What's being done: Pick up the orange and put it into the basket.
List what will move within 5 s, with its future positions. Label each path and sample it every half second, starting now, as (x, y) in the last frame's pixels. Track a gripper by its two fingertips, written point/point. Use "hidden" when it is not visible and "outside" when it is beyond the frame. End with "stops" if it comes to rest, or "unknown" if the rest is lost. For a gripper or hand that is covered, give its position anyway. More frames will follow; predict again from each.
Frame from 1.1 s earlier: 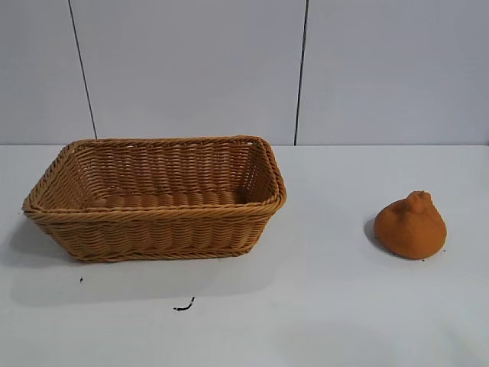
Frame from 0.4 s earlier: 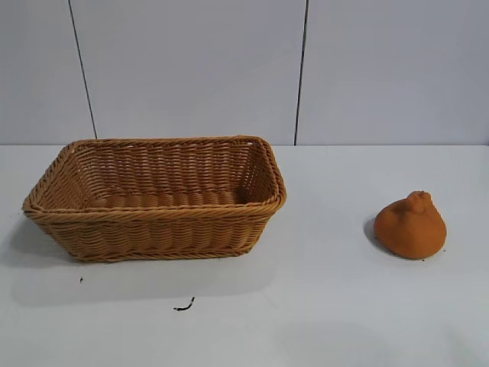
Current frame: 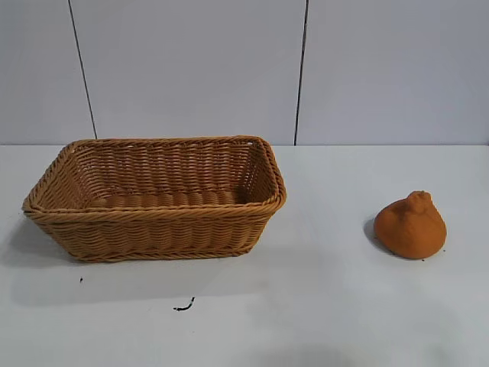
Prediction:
orange with knobby top: (410, 226) (410, 226) (410, 226) (411, 226) (414, 200) (413, 137) (365, 79) (247, 92) (209, 140) (200, 186) (207, 198)
black robot gripper: outside outside (411, 136)/(487, 144) (396, 207)/(463, 217) (405, 206)/(442, 206) (410, 143)/(432, 134) (361, 87)/(383, 73) (245, 102)/(269, 86) (203, 148)/(231, 135) (187, 189)/(221, 181) (177, 147)/(245, 139)

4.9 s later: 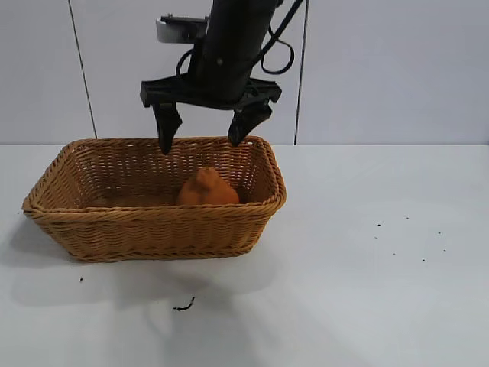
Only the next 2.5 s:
black robot gripper: (165, 154)/(234, 146) (240, 114)/(305, 104) (364, 99)/(431, 99) (398, 106)/(467, 111) (445, 111)/(487, 119) outside

